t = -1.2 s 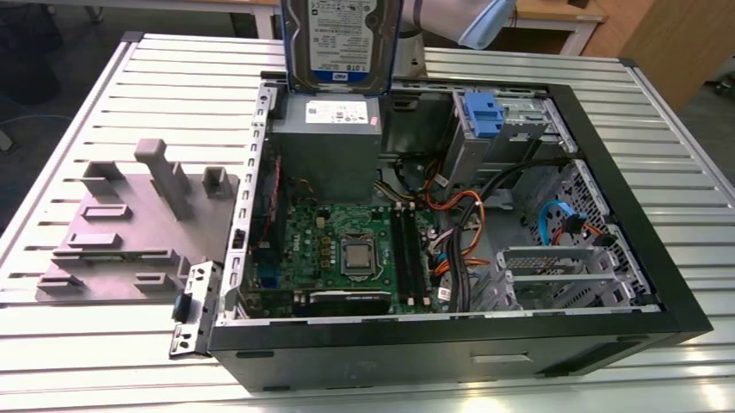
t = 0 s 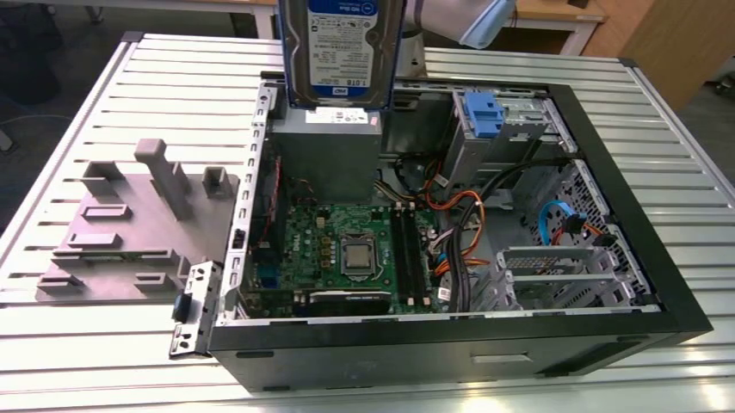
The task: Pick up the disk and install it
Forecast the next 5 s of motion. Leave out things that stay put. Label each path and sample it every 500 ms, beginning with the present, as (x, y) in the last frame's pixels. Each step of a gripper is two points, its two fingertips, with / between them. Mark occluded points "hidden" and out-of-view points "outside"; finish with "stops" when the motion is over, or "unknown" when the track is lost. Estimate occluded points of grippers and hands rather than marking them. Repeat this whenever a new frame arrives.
hard disk in blue caddy: (341, 38) (342, 41) (344, 45) (345, 49) (349, 52) (364, 52) (378, 53) (390, 53) (392, 53) (392, 54) (393, 60)
gripper: outside/(347, 7) (346, 4)/(347, 19) (347, 12)/(347, 27) (347, 14)/(347, 30) (352, 15)/(353, 30) (365, 15)/(367, 30) (381, 15)/(383, 31) (394, 16)/(397, 31) stops

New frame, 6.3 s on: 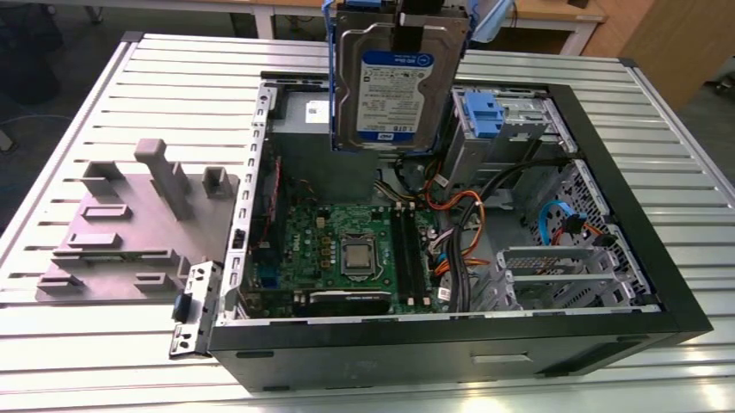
hard disk in blue caddy: (396, 76) (398, 85) (399, 94) (401, 103) (402, 112) (403, 122) (405, 131) (406, 138) stops
gripper: (401, 38)/(404, 55) (403, 46)/(406, 64) (405, 55)/(409, 74) (407, 65)/(411, 85) (409, 76)/(414, 96) (411, 84)/(416, 106) (413, 93)/(418, 116) (415, 99)/(419, 123) stops

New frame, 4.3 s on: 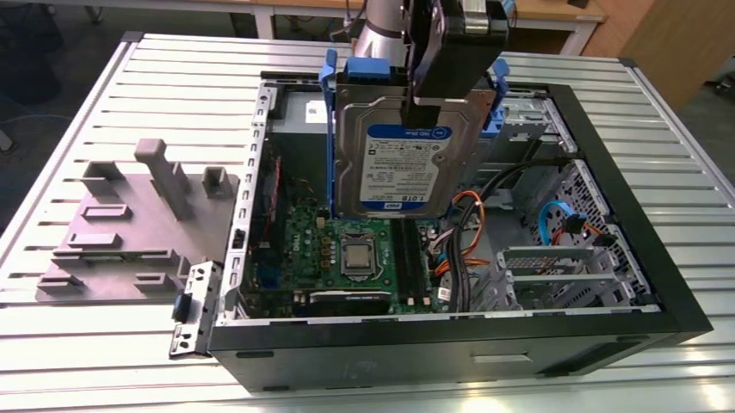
hard disk in blue caddy: (407, 141) (407, 141) (407, 141) (407, 141) (418, 142) (430, 142) (442, 142) (443, 145) stops
gripper: (416, 104)/(420, 128) (416, 103)/(420, 127) (416, 103)/(420, 127) (416, 103)/(420, 127) (423, 103)/(429, 127) (441, 103)/(447, 127) (450, 103)/(457, 127) (451, 105)/(457, 129) (451, 108)/(458, 132) stops

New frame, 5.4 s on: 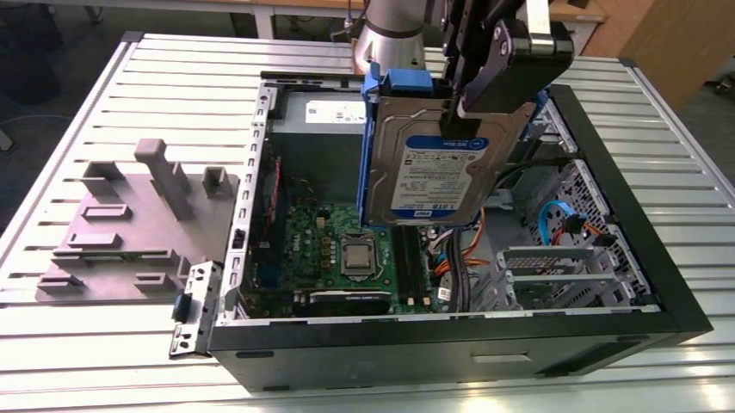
hard disk in blue caddy: (444, 150) (446, 151) (452, 152) (464, 152) (477, 152) (489, 152) (502, 153) (509, 153) (511, 156) (513, 162) (516, 169)
gripper: (452, 112)/(458, 137) (452, 112)/(458, 137) (457, 112)/(464, 137) (468, 112)/(475, 137) (482, 112)/(491, 136) (498, 113)/(508, 137) (513, 113)/(523, 137) (521, 113)/(531, 137) (522, 115)/(532, 139) (524, 120)/(535, 145) (527, 127)/(538, 152)

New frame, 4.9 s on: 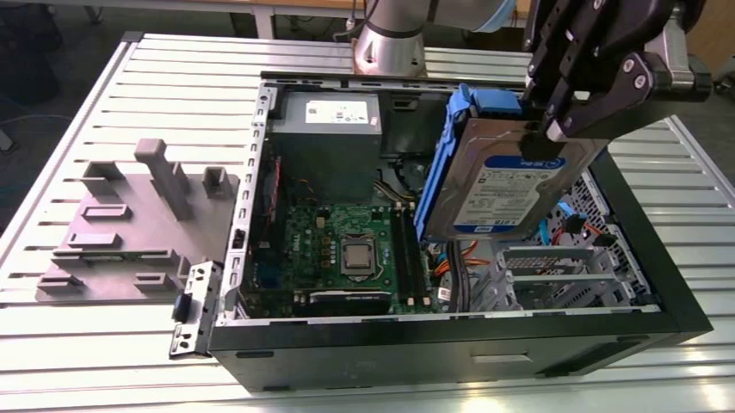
hard disk in blue caddy: (516, 168) (520, 173) (524, 178) (528, 184) (536, 188) (549, 188) (564, 190) (579, 191) (592, 193) (606, 194) (617, 196)
gripper: (527, 125)/(538, 151) (530, 132)/(541, 158) (533, 140)/(545, 167) (539, 145)/(550, 172) (551, 147)/(564, 174) (565, 148)/(579, 175) (581, 149)/(595, 176) (597, 150)/(612, 177) (613, 151)/(629, 178) (629, 152)/(646, 179) (646, 154)/(663, 180)

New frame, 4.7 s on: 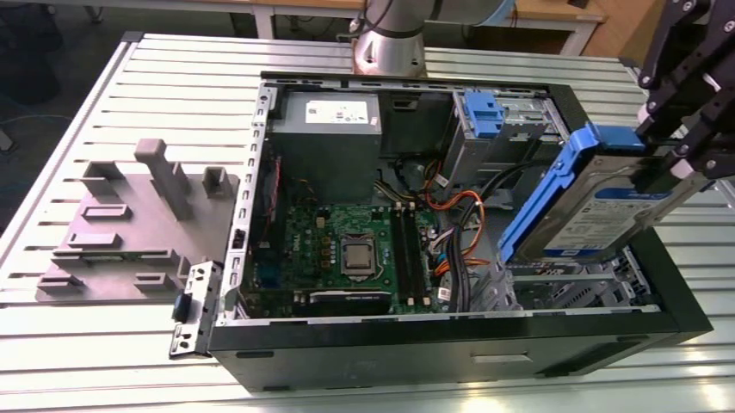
gripper: (636, 153)/(653, 179) (650, 155)/(667, 181) (651, 157)/(669, 183) (649, 157)/(666, 182) (647, 158)/(663, 183) (643, 161)/(660, 187) (643, 162)/(659, 187) stops

